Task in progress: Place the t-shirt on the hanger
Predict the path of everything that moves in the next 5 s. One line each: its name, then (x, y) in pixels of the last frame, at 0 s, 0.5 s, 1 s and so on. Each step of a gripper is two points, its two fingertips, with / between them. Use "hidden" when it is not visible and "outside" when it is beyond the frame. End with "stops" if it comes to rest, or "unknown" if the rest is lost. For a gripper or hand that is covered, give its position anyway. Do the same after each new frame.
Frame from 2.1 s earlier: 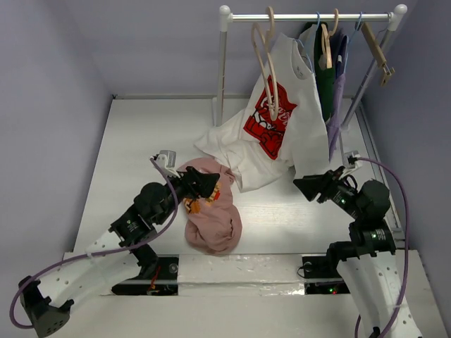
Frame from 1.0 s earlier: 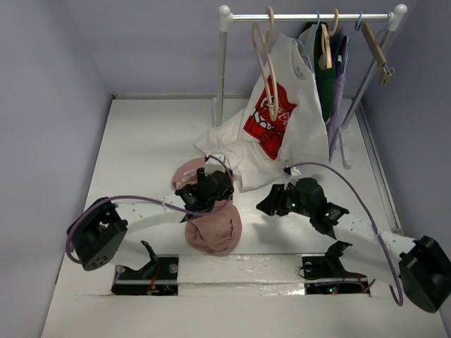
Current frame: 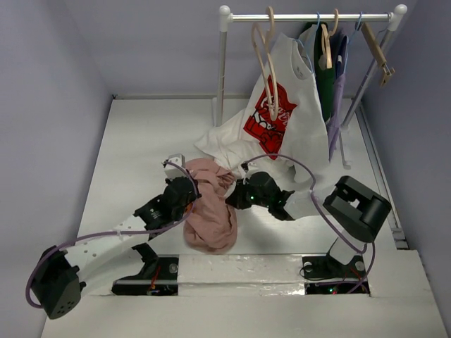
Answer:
pink t-shirt: (208, 205) (209, 204) (210, 202) (209, 200) (209, 199) (209, 199) (209, 199) (209, 199) (210, 197) (212, 197) (214, 196)
robot's left gripper: (194, 180)/(194, 180) (156, 149)/(157, 149) (202, 178)/(205, 178) (228, 202)/(228, 202) (231, 205)/(231, 205) (231, 204)/(239, 205) (233, 205)/(240, 207) (231, 201)/(231, 201) (216, 185)/(216, 185) (212, 174)/(212, 174) (226, 176)/(226, 176)
robot's right gripper: (227, 198)/(227, 198) (233, 133)/(233, 133) (251, 190)/(251, 190) (257, 180)/(257, 180) (260, 177)/(260, 177) (260, 176)/(260, 176) (261, 176)/(261, 176) (261, 176)/(261, 176) (265, 179)/(265, 179) (269, 185)/(270, 185) (267, 186)/(281, 180)

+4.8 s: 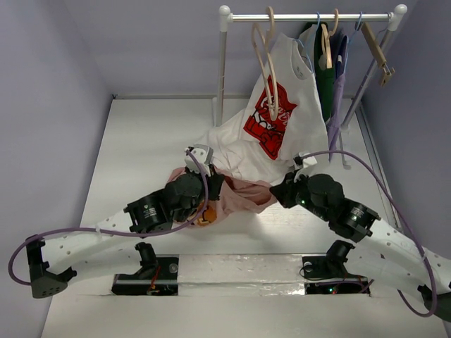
pink t-shirt: (213, 196) (215, 196) (216, 195) (216, 195) (216, 195) (217, 193) (215, 189) (213, 183) stops
beige plastic hanger: (266, 66) (266, 66) (266, 66) (266, 66) (267, 66) (272, 80) (277, 126) (283, 177) (282, 186) (278, 188) (273, 186)
robot's left gripper: (223, 175)/(223, 175) (235, 175)/(235, 175) (238, 172)/(238, 172) (240, 171)/(240, 171) (239, 170)/(239, 170) (237, 165)/(237, 165) (231, 149)/(231, 149) (227, 134)/(227, 134) stops
robot's right gripper: (271, 186)/(272, 185) (278, 146)/(278, 146) (264, 56)/(285, 54) (265, 64)/(274, 63) (272, 64)/(273, 64) (283, 71)/(285, 71) (294, 145)/(295, 145) (297, 185)/(298, 184) (294, 192)/(294, 191) (289, 194)/(290, 194) (283, 192)/(284, 192)

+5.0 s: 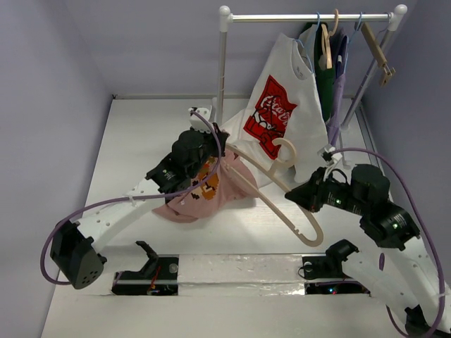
pink t-shirt: (209, 184) (211, 178) (209, 172) (206, 175) (206, 182) (204, 175) (213, 152) (214, 163) (211, 181) (211, 180) (201, 173)
beige plastic hanger: (273, 187) (262, 172) (247, 164) (249, 174) (252, 183) (235, 170) (253, 149) (265, 169) (263, 194) (256, 181) (227, 164)
robot's left gripper: (226, 134)/(226, 134) (231, 139)/(231, 139) (233, 144)/(233, 144) (219, 143)/(219, 143) (219, 141)/(219, 141) (236, 152)/(236, 152) (240, 159)/(240, 159) (227, 142)/(227, 142) (231, 132)/(231, 132) (238, 137)/(238, 137) (245, 153)/(245, 153)
robot's right gripper: (284, 193)/(285, 192) (275, 176)/(276, 176) (260, 169)/(260, 169) (255, 172)/(256, 172) (271, 198)/(271, 197) (244, 176)/(245, 175) (260, 147)/(261, 146) (275, 181)/(276, 180) (277, 196)/(278, 195) (265, 181)/(266, 180) (240, 170)/(240, 170)

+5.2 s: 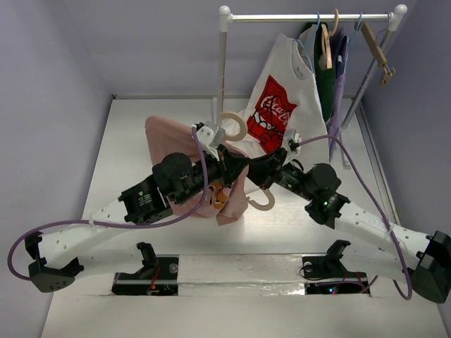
pink t-shirt: (197, 170) (199, 153) (207, 151) (207, 151) (207, 154) (208, 158) (209, 158) (211, 158) (212, 158) (213, 154) (215, 158)
beige plastic hanger: (215, 157) (228, 142) (236, 139) (237, 140) (238, 144) (240, 150) (244, 151) (247, 151) (250, 151) (253, 148) (254, 151)
robot's left gripper: (250, 159)/(250, 159) (216, 140)/(237, 145) (198, 120)/(213, 118) (206, 113)/(211, 112) (208, 107)/(208, 107) (189, 92)/(198, 90) (177, 111)/(191, 106) (186, 114)/(198, 112) (192, 108)/(194, 108) (195, 101)/(196, 101) (201, 105)/(201, 105)
robot's right gripper: (236, 162)/(237, 161) (255, 150)/(256, 149) (259, 151)/(260, 151) (260, 152)/(260, 151) (261, 155)/(261, 154) (262, 160)/(263, 160) (266, 161)/(267, 160) (270, 161)/(270, 161) stops

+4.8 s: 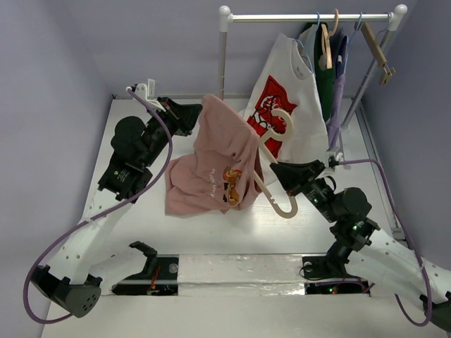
pink t-shirt: (215, 160) (215, 157) (217, 156) (217, 155) (210, 154) (208, 155) (211, 153) (211, 152) (212, 148) stops
beige plastic hanger: (253, 152) (256, 149) (260, 151) (262, 151) (256, 161) (252, 157) (251, 142) (238, 132) (229, 123) (232, 125) (234, 126)
robot's left gripper: (200, 104)/(200, 104) (198, 115)/(205, 114) (201, 115)/(203, 114) (198, 99)/(198, 99) (198, 74)/(198, 74) (193, 75)/(193, 75) (184, 73)/(184, 73) (206, 85)/(206, 85) (225, 118)/(225, 118) (197, 104)/(214, 106) (215, 98)/(235, 96)
robot's right gripper: (272, 161)/(273, 161) (277, 160)/(277, 159) (282, 161)/(282, 161) (283, 162)/(283, 162) (271, 174)/(271, 174) (277, 170)/(277, 169) (277, 156)/(278, 155) (251, 143)/(251, 143) (251, 134)/(252, 133) (261, 141)/(262, 140) (260, 144)/(260, 143)

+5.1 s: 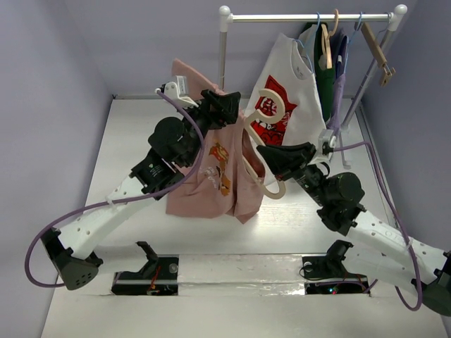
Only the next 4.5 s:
pink t-shirt: (215, 149) (214, 153) (213, 152) (212, 152) (208, 152) (207, 152) (205, 148) (203, 134) (206, 148) (209, 163)
beige plastic hanger: (234, 127) (230, 129) (226, 129) (220, 130) (212, 130) (209, 130) (208, 123) (204, 99) (201, 117) (199, 134)
robot's left gripper: (219, 96)/(237, 93) (227, 108)/(239, 104) (228, 107)/(231, 106) (225, 116)/(227, 116) (216, 116)/(217, 116) (215, 117)/(217, 117) (210, 111)/(212, 111) (209, 81)/(212, 81) (205, 100)/(207, 100) (203, 122)/(204, 122)
robot's right gripper: (258, 144)/(259, 144) (249, 140)/(249, 140) (245, 143)/(245, 142) (241, 156)/(247, 148) (263, 163)/(263, 163) (243, 189)/(251, 178) (245, 188)/(245, 188) (255, 193)/(255, 193) (256, 192)/(256, 192) (248, 197)/(257, 185)

